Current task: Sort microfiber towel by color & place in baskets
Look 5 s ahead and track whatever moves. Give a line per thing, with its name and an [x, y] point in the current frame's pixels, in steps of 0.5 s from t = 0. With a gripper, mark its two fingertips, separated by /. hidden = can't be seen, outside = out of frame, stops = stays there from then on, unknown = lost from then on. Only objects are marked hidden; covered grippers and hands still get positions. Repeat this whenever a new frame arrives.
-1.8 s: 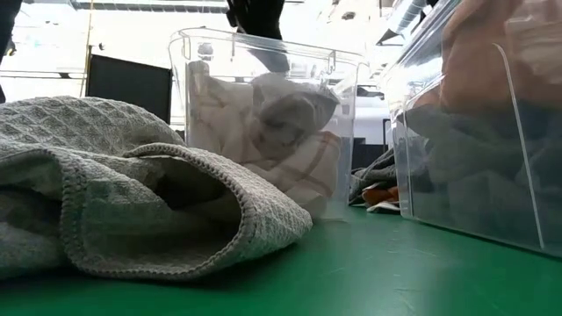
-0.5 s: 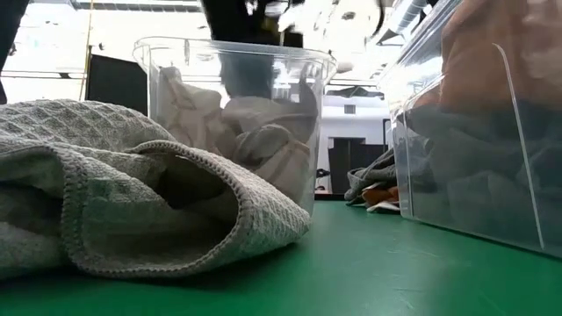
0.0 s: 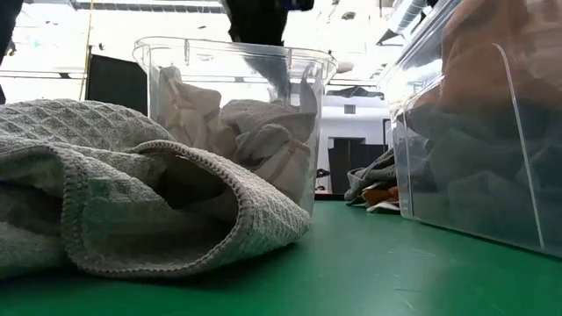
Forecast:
dark gray towel with tags: [393, 171] [393, 171] [393, 171] [393, 171] [393, 171] [393, 171] [393, 171] [393, 171] [393, 170] [387, 144] [391, 110]
left gripper: [279, 101]/[288, 98] [237, 145]/[249, 144] [273, 105]/[283, 102] [267, 107]/[278, 104] [251, 119]/[263, 117] [225, 141]/[238, 139] [230, 100]/[243, 96] [241, 79]/[251, 75] [240, 88]/[249, 85] [248, 84]/[256, 80] [284, 55]/[292, 45]
right gripper: outside outside outside outside [397, 51]/[413, 44] [394, 50]/[408, 45] [405, 66]/[419, 63] [413, 105]/[430, 104] [410, 145]/[424, 145] [406, 109]/[416, 109] outside

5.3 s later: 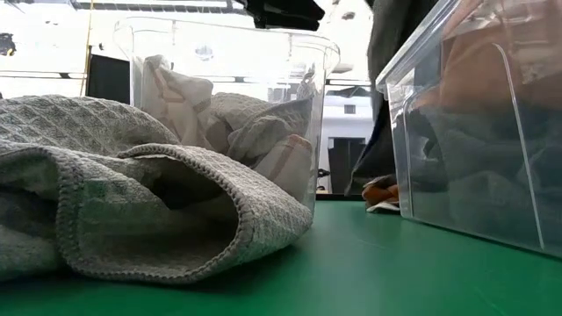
dark gray towel with tags: [400, 92] [409, 86] [404, 88] [390, 97] [382, 104] [378, 108] [375, 93] [373, 66] [384, 74] [389, 83] [386, 89]
left gripper: [314, 29]/[324, 13] [325, 0]/[335, 0] [397, 31]/[406, 18] [380, 14]/[389, 5] [381, 17]/[390, 8] [394, 33]/[403, 21] outside outside outside outside outside

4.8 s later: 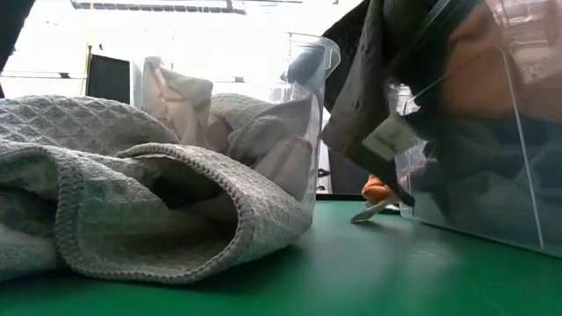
dark gray towel with tags: [386, 88] [386, 91] [385, 98] [385, 98] [385, 98] [385, 99] [388, 94] [405, 55] [426, 28] [432, 35] [429, 49]

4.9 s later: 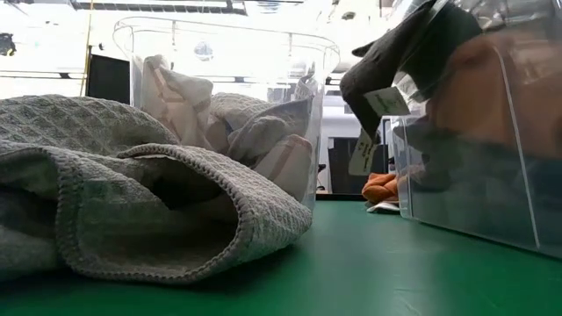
clear plastic bin for dark towels: [483, 127] [483, 127] [482, 127] [483, 127] [486, 127] [486, 127] [484, 127] [488, 128] [492, 129] stops
dark gray towel with tags: [421, 51] [457, 39] [450, 56] [448, 63] [448, 63] [448, 63] [455, 65] [459, 72] [461, 77] stops
right gripper: outside [492, 75]/[508, 75] [518, 87]/[533, 85] [529, 90]/[543, 87] [531, 77]/[546, 74] [479, 54]/[494, 51] [493, 88]/[508, 86] [513, 85]/[527, 83] [491, 72]/[504, 70] [485, 76]/[498, 74] [459, 38]/[470, 36]

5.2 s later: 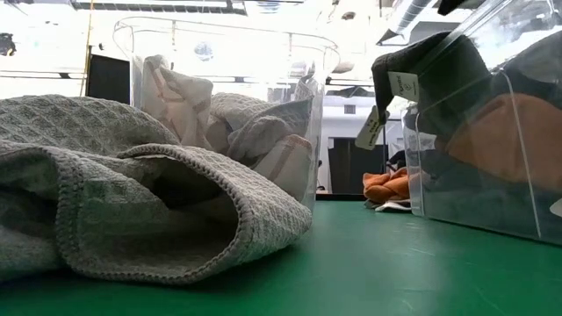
dark gray towel with tags: [464, 77] [459, 77] [454, 84] [452, 88] [452, 88] [454, 91] [457, 97] [471, 98] [484, 100] [490, 98] [490, 97]
right gripper: [440, 14]/[450, 11] [452, 70]/[465, 68] [460, 96]/[473, 93] [445, 68]/[456, 68] [426, 14]/[434, 17] [407, 45]/[416, 47] [393, 70]/[405, 73] [433, 78]/[445, 78] [472, 85]/[485, 84] [490, 71]/[503, 69] [462, 30]/[471, 30]

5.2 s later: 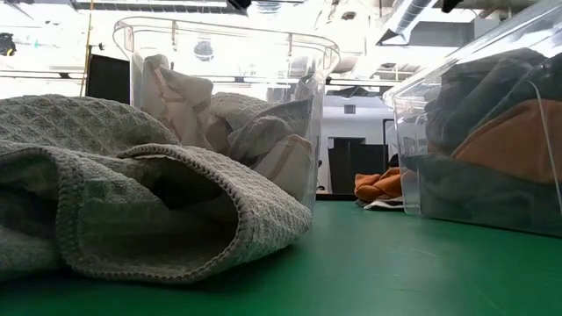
clear plastic bin for light towels: [226, 126] [226, 126] [226, 126] [225, 125] [224, 125] [222, 124] [216, 121] [211, 118] stops
dark gray towel with tags: [490, 97] [490, 97] [490, 97] [490, 97] [490, 97] [490, 97] [490, 97] [490, 97] [490, 97] [490, 100] [491, 120]
orange towel: [385, 187] [385, 187] [385, 187] [386, 187] [387, 187] [388, 188] [375, 129] [350, 37] [499, 13] [482, 40] [482, 100]
light gray waffle towel: [133, 191] [133, 191] [133, 191] [132, 191] [131, 191] [130, 191] [126, 194] [121, 196] stops
off-white textured towel: [259, 128] [259, 128] [259, 128] [258, 128] [257, 127] [256, 127] [252, 125] stops
left gripper: [237, 9]/[248, 7] [275, 28]/[288, 24] [271, 45]/[284, 41] outside outside outside outside outside outside outside outside
right gripper: [442, 10]/[449, 12] [393, 39]/[400, 42] [377, 109]/[385, 112] [370, 148]/[379, 149] [369, 166]/[378, 166] [367, 183]/[378, 182] [364, 93]/[374, 93] outside outside [492, 13]/[503, 13] [488, 83]/[501, 81]

